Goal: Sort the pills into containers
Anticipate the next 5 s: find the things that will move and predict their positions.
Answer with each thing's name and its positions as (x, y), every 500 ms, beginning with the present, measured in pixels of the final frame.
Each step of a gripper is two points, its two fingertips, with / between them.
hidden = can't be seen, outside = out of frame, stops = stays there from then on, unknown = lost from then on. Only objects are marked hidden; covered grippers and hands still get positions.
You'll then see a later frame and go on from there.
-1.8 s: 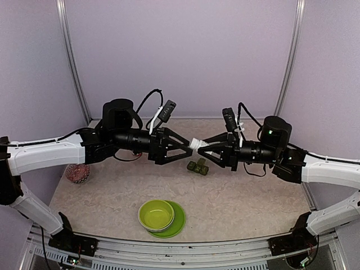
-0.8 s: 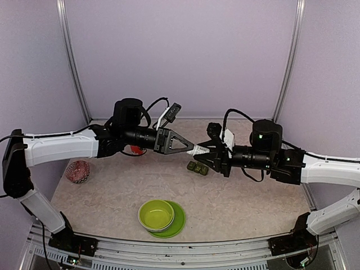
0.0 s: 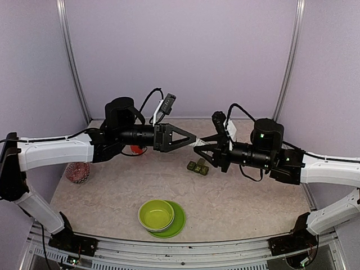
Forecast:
small white pill bottle: (199, 144) (205, 133) (201, 135) (190, 142) (189, 146) (197, 150) (201, 149) (202, 149) (200, 150) (189, 150) (170, 151)
robot's left gripper: (192, 137)/(195, 139) (194, 134)/(197, 135) (195, 136)/(199, 135) (194, 137)/(200, 136) (194, 136)/(200, 135) (193, 143)/(197, 143) (195, 148)/(197, 148) (196, 150)/(197, 151) (196, 149)/(197, 149) (183, 148)/(186, 149) (165, 149)/(169, 150)
robot's right gripper: (195, 149)/(200, 142) (201, 138)/(207, 132) (196, 141)/(201, 135) (185, 148)/(191, 141) (186, 151)/(190, 144) (195, 155)/(200, 147) (198, 154)/(202, 146) (197, 155)/(201, 147) (195, 158)/(202, 143) (194, 161)/(207, 138) (205, 151)/(221, 135)

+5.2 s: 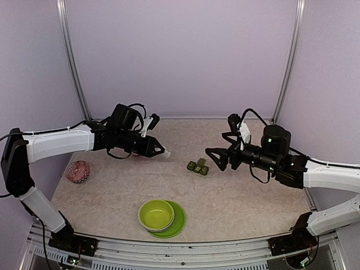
small white pill bottle: (164, 151) (149, 159) (141, 162) hidden (136, 166) stops
robot's left gripper: (158, 149)/(163, 151) (143, 156)/(149, 157) (133, 164)/(138, 165) (130, 165)/(139, 167) (133, 153)/(149, 157) (150, 138)/(169, 144) (162, 152)/(180, 156) (171, 154)/(186, 157) (177, 163)/(189, 165) (180, 163)/(189, 164) (182, 162)/(189, 163)
robot's right gripper: (207, 150)/(223, 135) (212, 148)/(230, 136) (213, 149)/(231, 137) (214, 149)/(231, 137) (213, 152)/(230, 141) (211, 153)/(226, 145) (211, 153)/(225, 152) (205, 152)/(216, 154) (201, 153)/(210, 158) (199, 156)/(208, 162) (197, 155)/(205, 161)

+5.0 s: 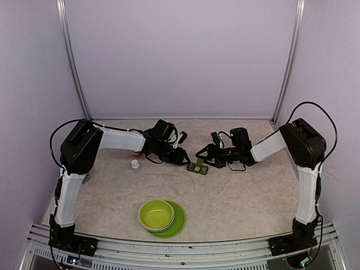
robot's left gripper: (183, 162)/(189, 163) (185, 164)/(191, 165) (185, 164)/(191, 165) (185, 164)/(191, 165) (185, 164)/(191, 165) (184, 163)/(191, 165) (177, 162)/(190, 164) (169, 142)/(185, 144) (156, 139)/(173, 141) (143, 137)/(161, 138) (113, 130)/(133, 130)
robot's right gripper: (197, 155)/(204, 161) (197, 155)/(202, 159) (197, 158)/(200, 161) (195, 163)/(197, 164) (195, 169)/(195, 169) (194, 168)/(195, 169) (195, 159)/(199, 160) (198, 175)/(204, 176) (196, 172)/(203, 173) (199, 173)/(208, 173) (228, 147)/(245, 144)

